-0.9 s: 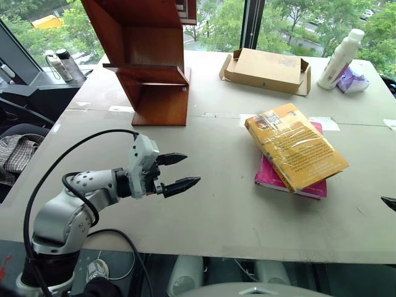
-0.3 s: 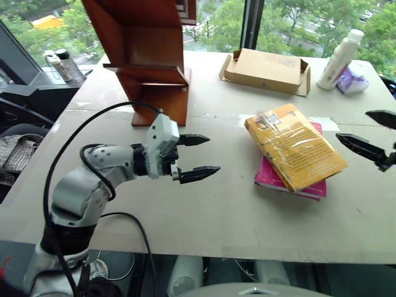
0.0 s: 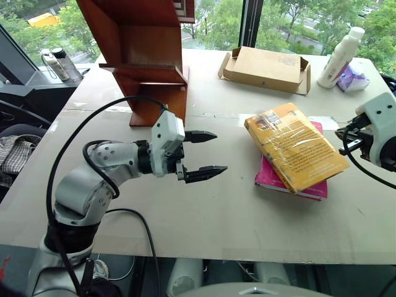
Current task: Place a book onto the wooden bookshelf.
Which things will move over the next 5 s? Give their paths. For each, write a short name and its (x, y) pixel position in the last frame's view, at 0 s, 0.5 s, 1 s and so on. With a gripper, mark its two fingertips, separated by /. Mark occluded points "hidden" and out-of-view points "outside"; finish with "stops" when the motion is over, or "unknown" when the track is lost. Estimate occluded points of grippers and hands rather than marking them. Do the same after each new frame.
yellow book: (295, 147) (295, 147) (284, 146) (281, 145) (279, 145) (278, 145) (280, 142) (252, 90) (201, 9) (149, 56) (145, 55)
left gripper: (218, 137)/(228, 168) (224, 140)/(236, 173) (223, 143)/(235, 175) (215, 144)/(228, 166) (233, 142)/(230, 148) (264, 144)/(256, 154) (262, 142)/(257, 148) (236, 96)/(232, 103) (187, 5)/(186, 20) (152, 41)/(153, 62) (139, 37)/(148, 74)
right gripper: (335, 132)/(339, 152) (338, 138)/(332, 153) (317, 141)/(313, 157) (346, 138)/(331, 155) (388, 162)/(367, 189) (395, 174)/(376, 206) (392, 176)/(367, 210) (365, 145)/(343, 179) (354, 98)/(337, 134) (346, 102)/(329, 138) (350, 112)/(334, 146)

